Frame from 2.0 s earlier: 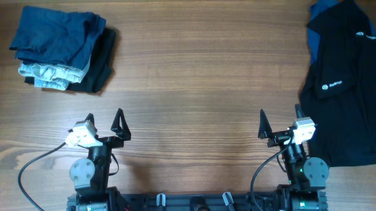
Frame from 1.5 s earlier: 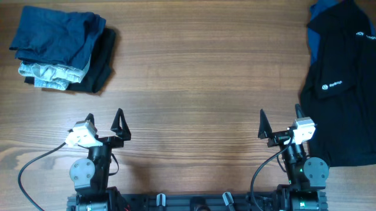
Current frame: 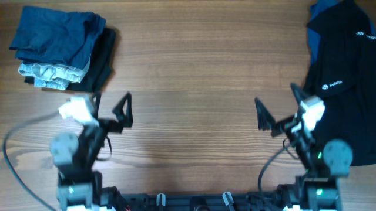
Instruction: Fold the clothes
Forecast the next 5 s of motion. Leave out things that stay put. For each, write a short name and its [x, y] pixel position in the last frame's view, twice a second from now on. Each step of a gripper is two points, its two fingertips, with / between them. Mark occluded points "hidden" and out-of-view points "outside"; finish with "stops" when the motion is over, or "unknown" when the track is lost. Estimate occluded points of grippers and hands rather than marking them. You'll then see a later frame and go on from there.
black polo shirt: [348, 91] [348, 91] [348, 91] [348, 91] [348, 91] [348, 91] [347, 89] [304, 81] [266, 77] [253, 79] [247, 83]
robot's left gripper: [100, 93]/[128, 94] [128, 55]/[153, 55] [151, 59]/[175, 62] [153, 46]/[180, 48] [170, 60]/[197, 63] [168, 62]/[195, 65] [170, 57]/[196, 60] [144, 40]/[174, 40] [119, 48]/[149, 44] [139, 55]/[167, 61] [165, 52]/[186, 63]
robot's right gripper: [258, 98]/[291, 83] [251, 53]/[277, 46] [254, 47]/[279, 50] [322, 34]/[347, 50] [327, 51]/[347, 68] [324, 69]/[331, 74] [332, 62]/[332, 62] [276, 26]/[277, 26] [209, 39]/[210, 39] [201, 46]/[201, 46] [202, 46]/[203, 45]

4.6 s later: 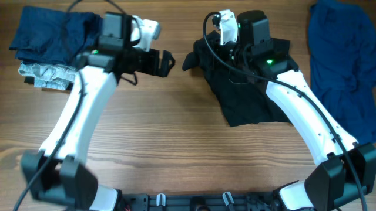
black polo shirt: [250, 80] [246, 83] [244, 84] [244, 84] [244, 83] [232, 81] [211, 79] [206, 78] stops
robot's left gripper: [148, 55]/[173, 63] [168, 49]/[189, 60] [181, 52]/[200, 66] [183, 56]/[202, 70] [195, 57]/[204, 64] [178, 45]/[178, 45] [152, 24]/[152, 24] [148, 22]/[148, 22] [148, 24]/[148, 24] stops
robot's right gripper: [200, 47]/[201, 47] [203, 46]/[204, 45] [205, 46]/[205, 46] [205, 43]/[206, 43] [204, 40]/[205, 40] [209, 38]/[221, 35] [225, 76]/[251, 74] [197, 110]/[217, 98] [199, 118]/[213, 110] [197, 117]/[210, 110] [194, 130]/[204, 121]

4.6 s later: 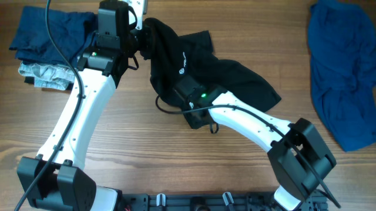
black polo shirt: [206, 78] [206, 78] [206, 78] [199, 77] [192, 76] [196, 82] [202, 89] [201, 85] [198, 77] [197, 73] [197, 73]
robot's left gripper: [148, 26]/[148, 26] [148, 26]/[148, 26] [148, 27]/[148, 27] [148, 28]/[148, 28] [117, 32]/[117, 32] [86, 70]/[86, 70] [133, 47]/[133, 47] [127, 17]/[150, 11] [116, 58]/[146, 53] [121, 95]/[145, 88] [115, 115]/[134, 107]
robot's right gripper: [196, 119]/[208, 112] [193, 130]/[204, 121] [192, 121]/[204, 113] [201, 108]/[202, 108] [280, 63]/[280, 63] [325, 90]/[326, 90] [291, 52]/[291, 52] [263, 27]/[277, 28] [265, 56]/[295, 62] [253, 102]/[277, 110] [251, 112]/[270, 119]

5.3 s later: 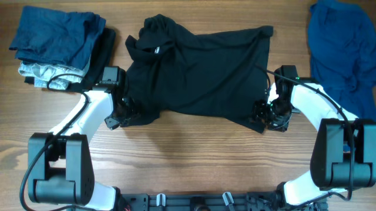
black polo shirt: [197, 73] [197, 73] [197, 73] [197, 73] [197, 73] [200, 71] [207, 69] [225, 65] [248, 55] [272, 45] [279, 43]
robot's left gripper: [119, 123]/[135, 116] [124, 124]/[132, 120] [128, 122]/[128, 122] [118, 125]/[138, 116] [128, 117]/[130, 116] [118, 68]/[118, 68] [97, 30]/[97, 30] [73, 4]/[73, 4] outside outside outside
robot's right gripper: [250, 121]/[268, 127] [245, 112]/[256, 115] [253, 113]/[255, 114] [253, 110]/[256, 111] [253, 110]/[256, 111] [271, 77]/[272, 77] [330, 44]/[330, 44] [348, 21]/[348, 21] outside outside outside

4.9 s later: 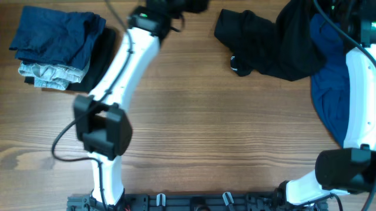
black polo shirt: [278, 43] [280, 43] [280, 43] [280, 43] [280, 43] [280, 43] [280, 43] [273, 40] [241, 43] [207, 57] [204, 62]
robot's left gripper: outside [243, 21]/[261, 29] [245, 35]/[262, 41] [241, 15]/[262, 20] [252, 39]/[271, 47] [257, 38]/[268, 43] [261, 45]/[261, 45] [254, 15]/[255, 15] [208, 5]/[208, 5] [165, 24]/[167, 24] [159, 25]/[159, 25]
robot's right gripper: outside outside outside [320, 1]/[320, 1] [318, 5]/[318, 5] [318, 6]/[318, 6] [318, 6]/[318, 6] [318, 5]/[318, 5] [309, 13]/[310, 13] [280, 32]/[280, 32] [273, 25]/[273, 25]

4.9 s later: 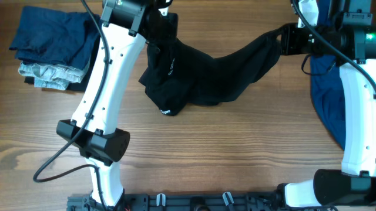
black polo shirt: [201, 69] [218, 34] [214, 30] [209, 25] [214, 1] [216, 12] [218, 31] [211, 49] [199, 64] [199, 75] [201, 85]
robot's left gripper: [162, 31]/[162, 31] outside outside outside outside outside [133, 11]/[133, 11] [141, 40]/[142, 40] [124, 79]/[124, 79] [139, 113]/[139, 113] [143, 139]/[143, 139]
robot's right gripper: [269, 36]/[270, 36] outside outside outside outside outside [285, 13]/[286, 13] [286, 58]/[286, 58] [292, 72]/[293, 72] [279, 116]/[280, 116] [274, 128]/[275, 128]

